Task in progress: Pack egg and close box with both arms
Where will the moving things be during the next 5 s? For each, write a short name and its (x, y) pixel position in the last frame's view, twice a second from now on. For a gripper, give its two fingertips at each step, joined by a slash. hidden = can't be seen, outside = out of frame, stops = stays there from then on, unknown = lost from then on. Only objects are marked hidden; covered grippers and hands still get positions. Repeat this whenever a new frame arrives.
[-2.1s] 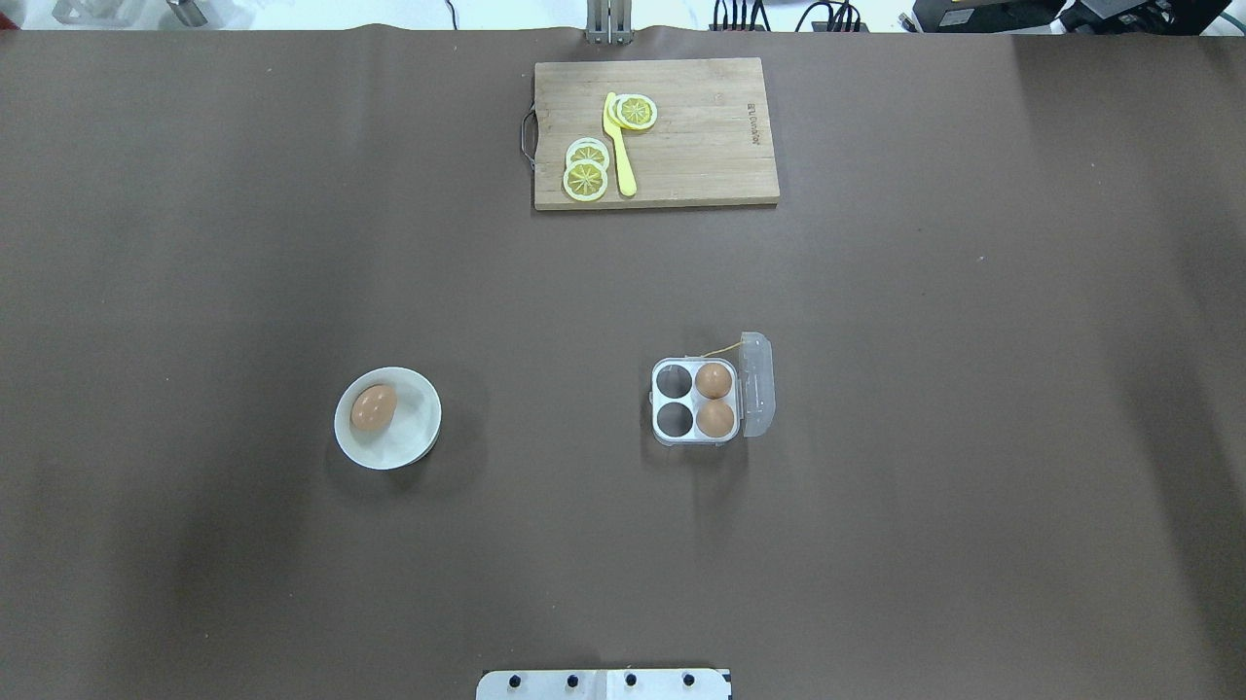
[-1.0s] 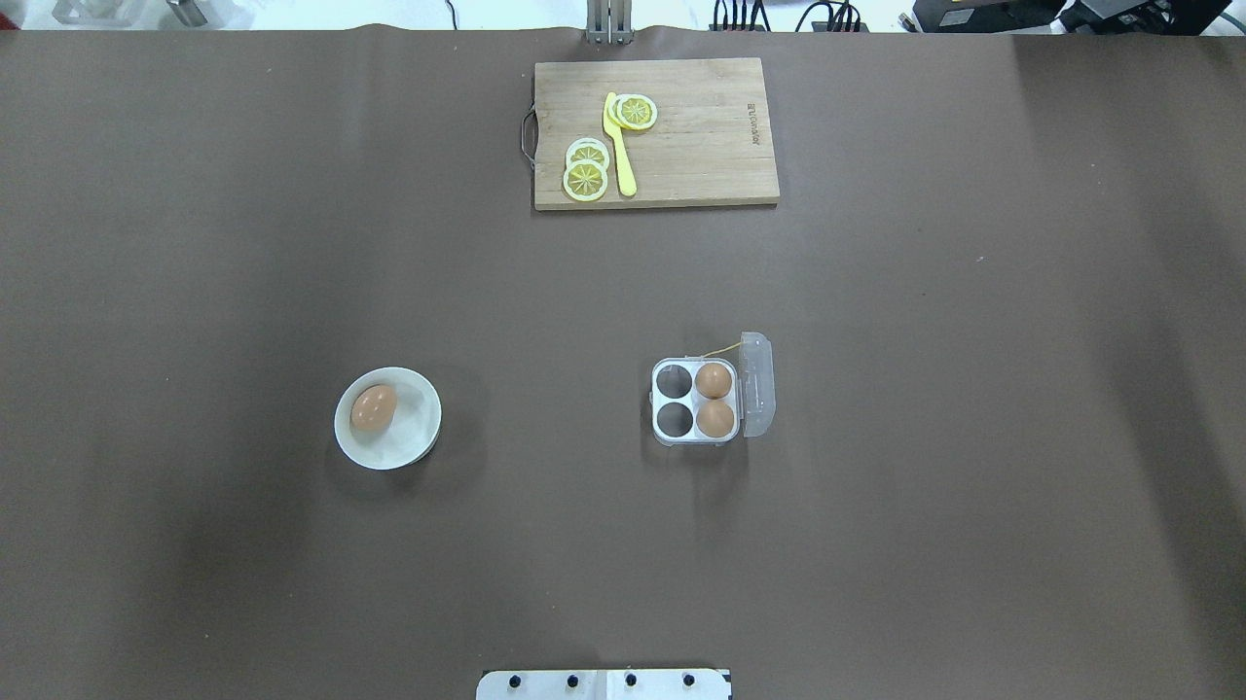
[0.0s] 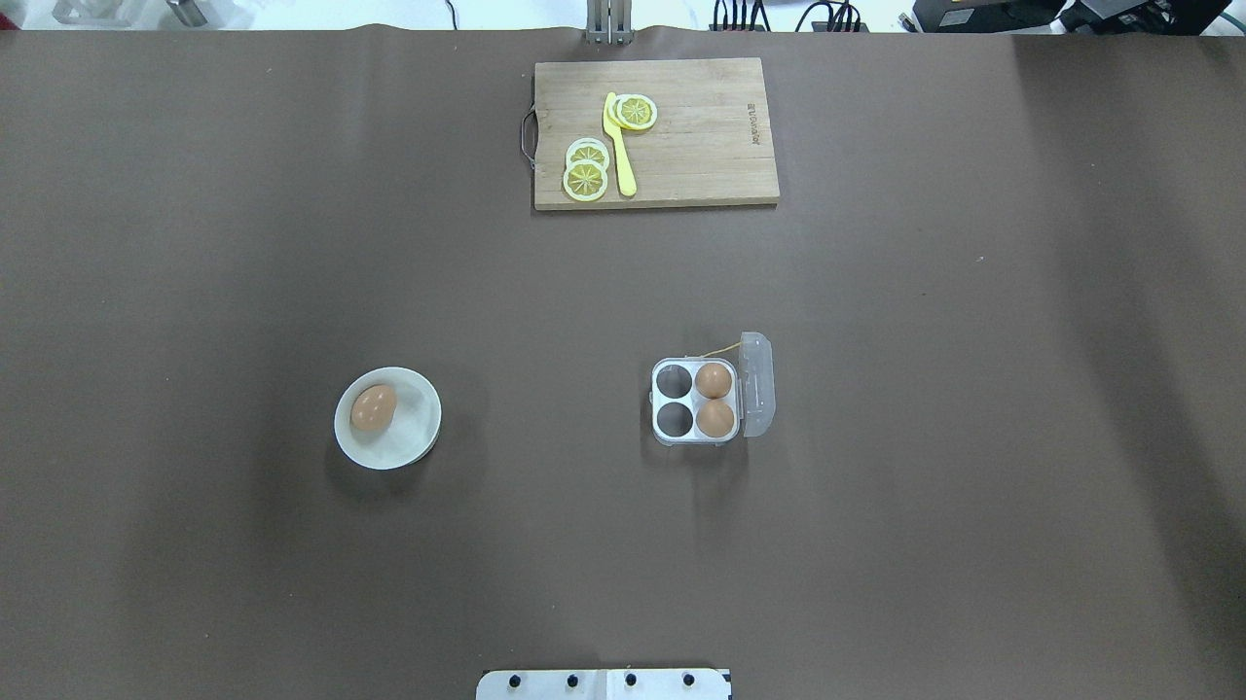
robot's left gripper: outside (37, 118)/(86, 154) (151, 185)/(199, 212) (268, 277)/(321, 302) (333, 374)/(391, 392) (368, 411)/(425, 428) (371, 410)/(422, 427) (360, 397)/(409, 415) (360, 400)/(409, 419) stops
robot's right gripper: outside outside (1118, 248)/(1192, 249) (971, 277)/(1046, 289) (905, 301)/(970, 314) (897, 302)/(963, 315) stops

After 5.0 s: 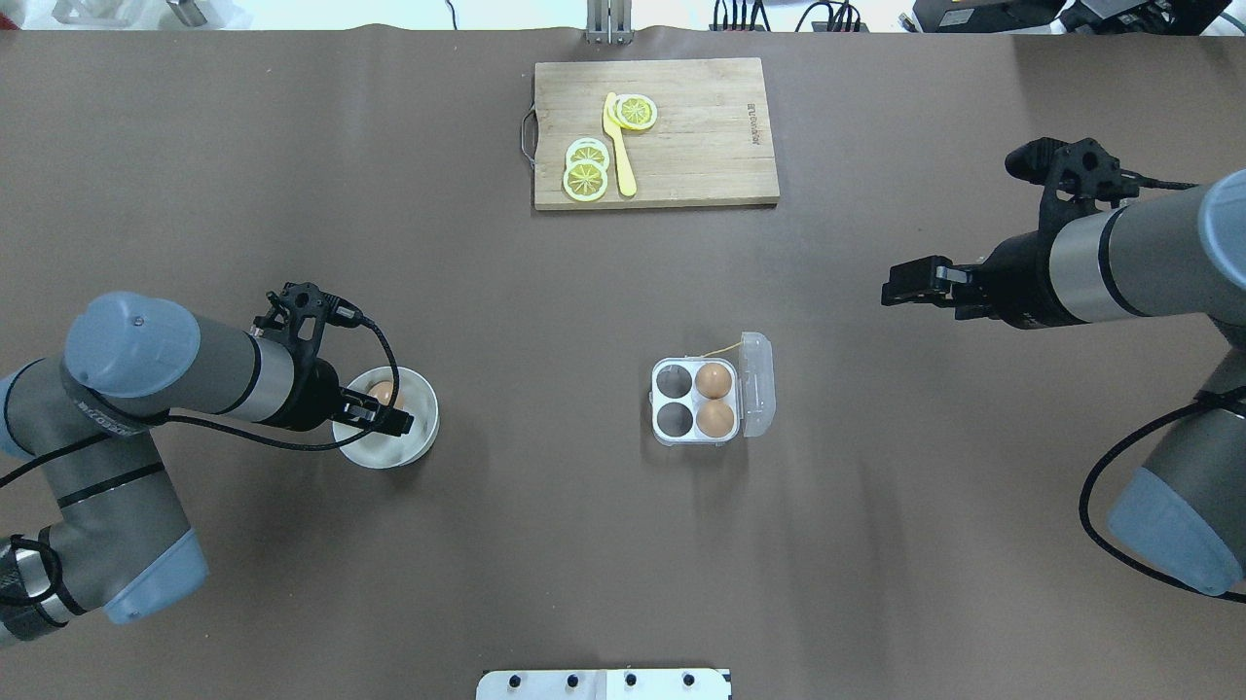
brown egg: (380, 402) (388, 404) (399, 401) (414, 375) (469, 336) (543, 323) (619, 361) (657, 397) (675, 402) stops
robot's left gripper: (365, 408)/(409, 425) (371, 408)/(411, 423) (382, 407)/(408, 417) (390, 381)/(417, 392) (445, 334)/(472, 346) (522, 320)/(548, 334) (604, 359)/(628, 378) (647, 396)/(671, 417) (657, 399)/(682, 419) (660, 399)/(685, 420) (667, 397)/(695, 420)

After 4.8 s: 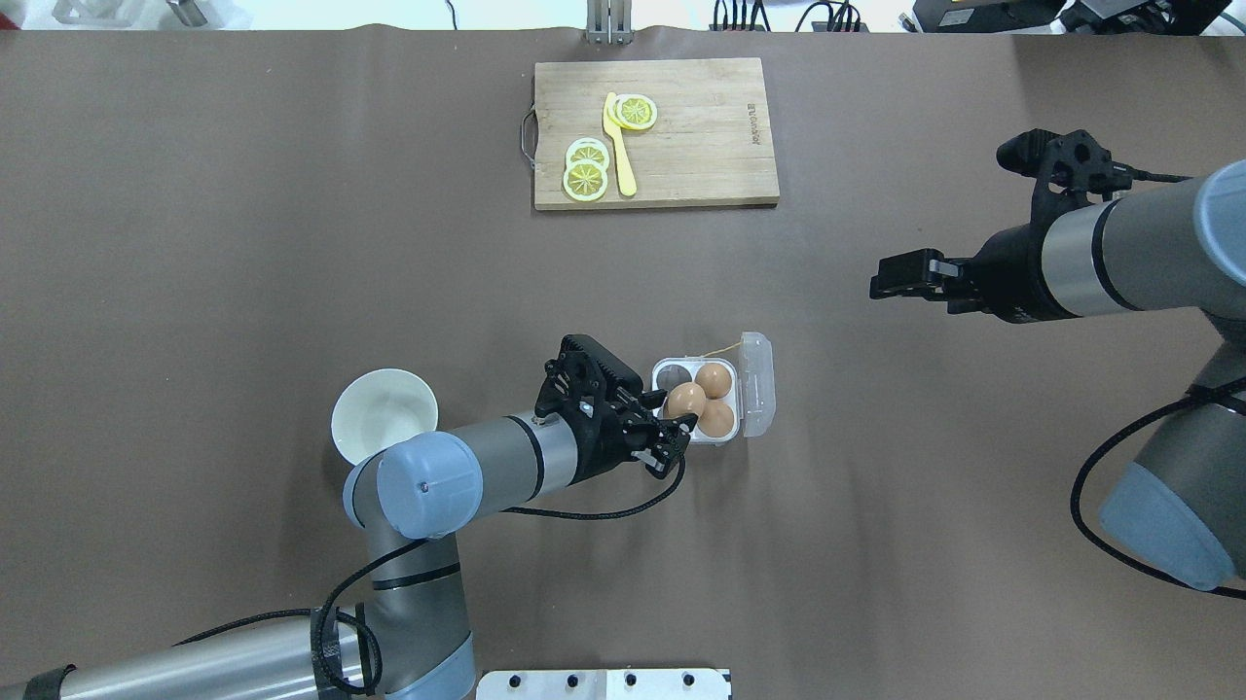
robot's left gripper: (667, 398)/(693, 419) (654, 387)/(708, 431) (655, 361)/(712, 407) (569, 274)/(623, 313) (415, 185)/(465, 208) (358, 162)/(406, 181) (268, 122)/(316, 132) (72, 77)/(127, 91) outside outside outside
robot's right gripper: (879, 289)/(951, 303) (877, 289)/(951, 303) (871, 290)/(943, 303) (845, 305)/(889, 314) (804, 338)/(804, 338) (729, 357)/(729, 357) (717, 351)/(718, 351) (724, 312)/(764, 324) (795, 264)/(878, 274) (934, 232)/(1020, 225) (1095, 255)/(1182, 238)

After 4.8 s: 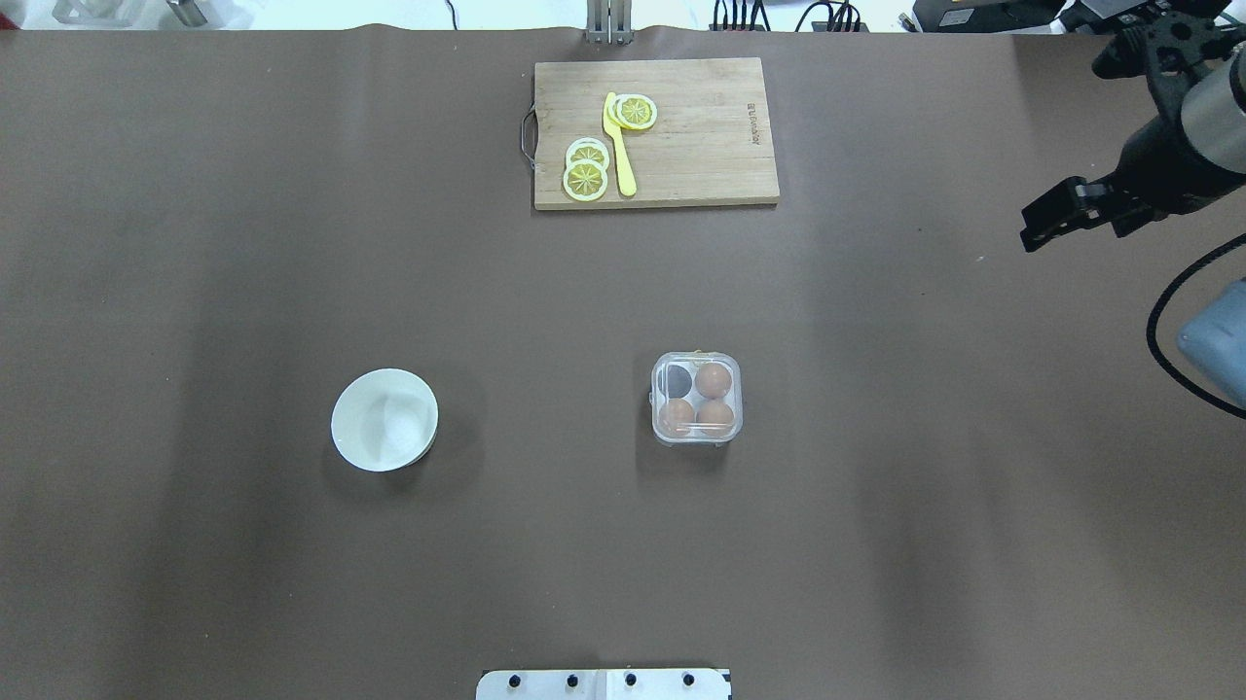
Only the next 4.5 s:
robot's right gripper: (1034, 246)/(1121, 232) (1242, 271)/outside outside outside outside outside outside outside stops

